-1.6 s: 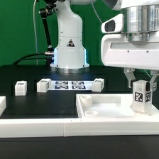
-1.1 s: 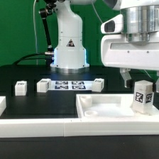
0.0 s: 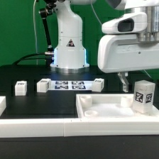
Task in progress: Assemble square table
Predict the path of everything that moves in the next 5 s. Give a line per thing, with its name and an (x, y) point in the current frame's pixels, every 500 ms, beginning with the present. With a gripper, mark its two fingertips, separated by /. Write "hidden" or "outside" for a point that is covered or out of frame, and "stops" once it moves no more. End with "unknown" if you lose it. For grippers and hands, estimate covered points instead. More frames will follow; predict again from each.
gripper: (131, 90)/outside (133, 91)/(156, 87) (136, 91)/(149, 88) (137, 91)/(149, 89) (136, 90)/(150, 90) (136, 90)/(149, 91) (137, 90)/(147, 91) (129, 90)/(157, 92) (128, 91)/(158, 91) (131, 91)/outside (134, 92)/(154, 89)

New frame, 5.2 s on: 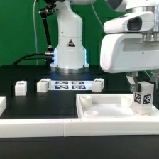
gripper: (137, 91)/(151, 89) (138, 91)/(150, 90) (136, 91)/(150, 91) (137, 90)/(149, 92) (137, 90)/(147, 92) (129, 88)/(158, 91) (128, 90)/outside (131, 92)/(158, 91) (131, 93)/(156, 90) (138, 92)/(149, 91) (137, 92)/(150, 92)

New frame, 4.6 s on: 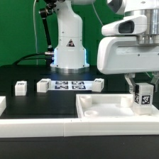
gripper: (138, 92)/(150, 91) (137, 92)/(150, 92) (137, 91)/(150, 93) (139, 91)/(148, 93) (141, 91)/(148, 93) (134, 90)/(156, 94) (131, 90)/outside (129, 91)/outside (128, 92)/(155, 91) (135, 92)/(147, 92) (134, 92)/(148, 92)

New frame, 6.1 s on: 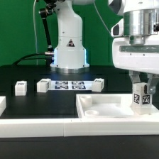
white table leg with tags: (142, 99) (142, 99) (142, 99) (142, 99) (142, 99) (140, 99) (138, 99) (137, 99) (132, 99) (130, 98) (130, 98)
white square tabletop: (114, 107) (114, 107) (114, 107) (114, 107) (114, 107) (113, 106) (111, 106) (110, 106) (106, 105) (105, 105) (105, 105)
gripper: (140, 90)/(148, 92) (141, 90)/(148, 93) (136, 88)/(157, 93) (132, 89)/outside (130, 90)/outside (130, 91)/outside (137, 91)/(151, 90) (131, 90)/(145, 91) (121, 89)/(134, 92) (120, 82)/(147, 87) (118, 82)/(147, 86)

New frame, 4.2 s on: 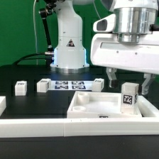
gripper: (119, 88)/(137, 92) (118, 82)/(148, 85) (118, 82)/(147, 86) (109, 78)/(137, 79) (101, 76)/(128, 77) (96, 75)/(123, 76) (90, 77)/(113, 78) (87, 77)/(109, 78) (81, 78)/(102, 80) (77, 78)/(97, 81) (80, 74)/(100, 75)

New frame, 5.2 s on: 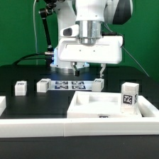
gripper: (79, 76)/(98, 78) (80, 78)/(99, 80) (81, 77)/(100, 79) (82, 76)/(101, 79) (81, 78)/(100, 81) (81, 81)/(101, 82) (81, 82)/(100, 83) (88, 83)/(107, 84) (88, 83)/(107, 85) (88, 86)/(107, 88) (91, 87)/(104, 88)

